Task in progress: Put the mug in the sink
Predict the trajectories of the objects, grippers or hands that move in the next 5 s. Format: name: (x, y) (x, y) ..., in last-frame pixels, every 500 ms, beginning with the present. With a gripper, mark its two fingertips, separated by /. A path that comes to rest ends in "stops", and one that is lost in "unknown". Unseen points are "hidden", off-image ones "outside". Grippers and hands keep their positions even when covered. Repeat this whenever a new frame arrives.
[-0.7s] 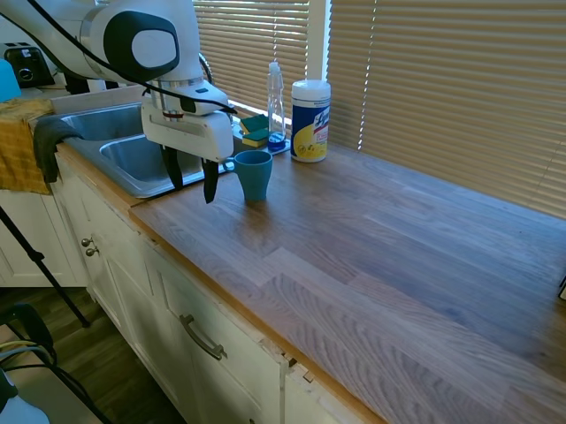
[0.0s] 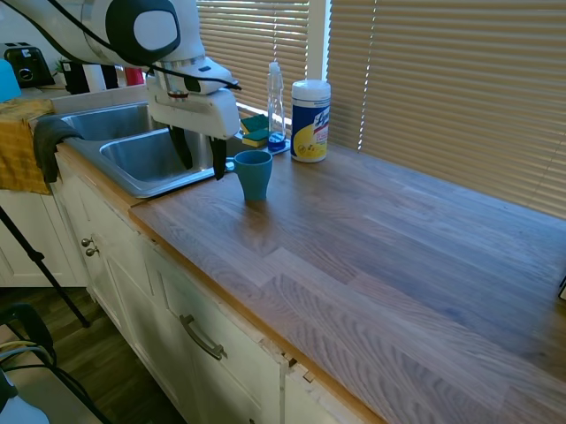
teal mug: (252, 175) (252, 175) (252, 175) (252, 175) (252, 175) (252, 174) (250, 169) (228, 149) (197, 126) (194, 142) (196, 170)
gripper: (222, 173)/(194, 164) (239, 142)/(213, 134) (251, 158)/(228, 149) (256, 175)/(233, 166) (254, 174)/(237, 168) (251, 174)/(243, 170) (246, 169)/(245, 169) (222, 140)/(222, 140) (191, 129)/(191, 129) (183, 139)/(182, 139) (193, 174)/(193, 174)

